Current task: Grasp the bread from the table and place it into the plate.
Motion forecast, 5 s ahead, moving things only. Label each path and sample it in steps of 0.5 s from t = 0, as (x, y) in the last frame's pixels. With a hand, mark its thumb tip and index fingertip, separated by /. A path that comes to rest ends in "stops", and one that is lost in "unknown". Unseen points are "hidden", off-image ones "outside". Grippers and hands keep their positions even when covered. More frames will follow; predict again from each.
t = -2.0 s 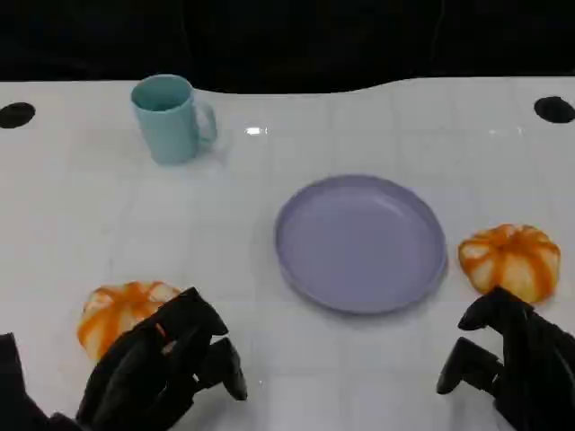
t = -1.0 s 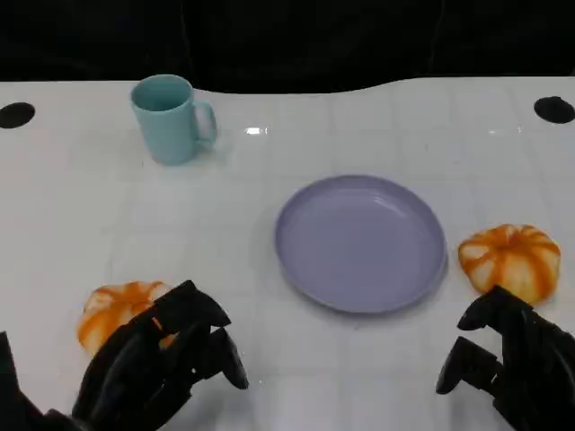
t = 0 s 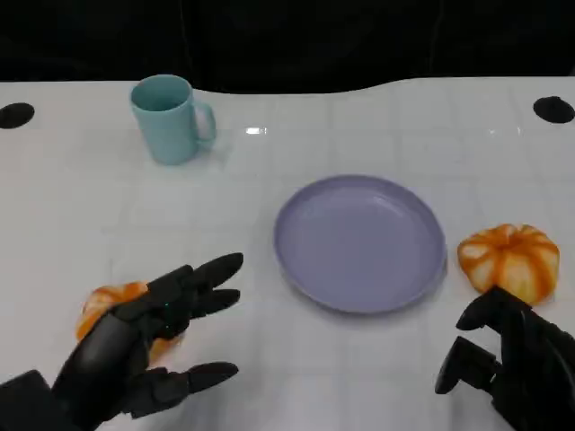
left robot hand: (236, 368)/(242, 258) (222, 369)/(234, 248) (197, 369)/(219, 247) (170, 373)/(204, 257) (154, 368)/(193, 261) (139, 362)/(180, 270) (135, 358)/(177, 272) (135, 353)/(175, 273) (135, 349)/(174, 275) (138, 344)/(176, 281) (140, 340)/(171, 288)

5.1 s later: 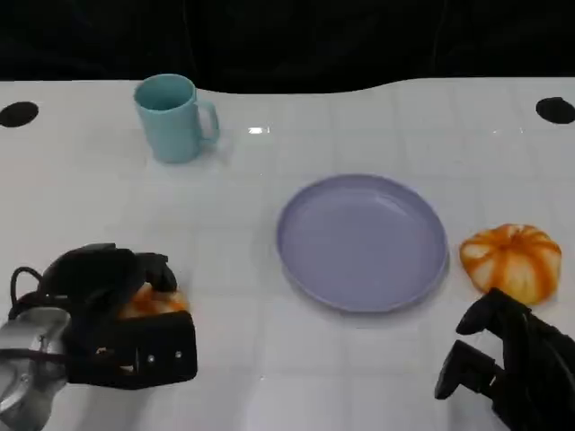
orange striped bread roll: (138, 320) (137, 312) (143, 294) (149, 276) (167, 246) (207, 237) (246, 227) (285, 219) (319, 213) (339, 216) (345, 224)
left robot hand: (140, 339)/(170, 289) (139, 332)/(161, 286) (145, 315)/(165, 268) (151, 298)/(170, 251) (166, 267)/(187, 220) (210, 257)/(226, 210) (254, 247)/(266, 200) (295, 238)/(305, 192) (326, 234)/(342, 189) (346, 236)/(364, 194) (344, 252)/(382, 191)

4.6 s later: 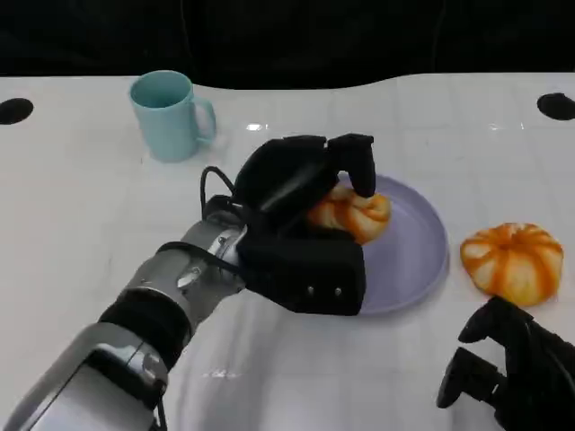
orange striped bread roll: (342, 217) (345, 226) (343, 229) stops
left robot hand: (349, 237)/(367, 196) (343, 256)/(385, 190) (345, 255)/(390, 158) (358, 248)/(388, 141) (358, 245)/(379, 136) (335, 239)/(350, 164) (308, 233)/(316, 199) (289, 286)/(291, 236) (282, 321)/(278, 267) (271, 348)/(257, 291) (259, 376)/(233, 313)

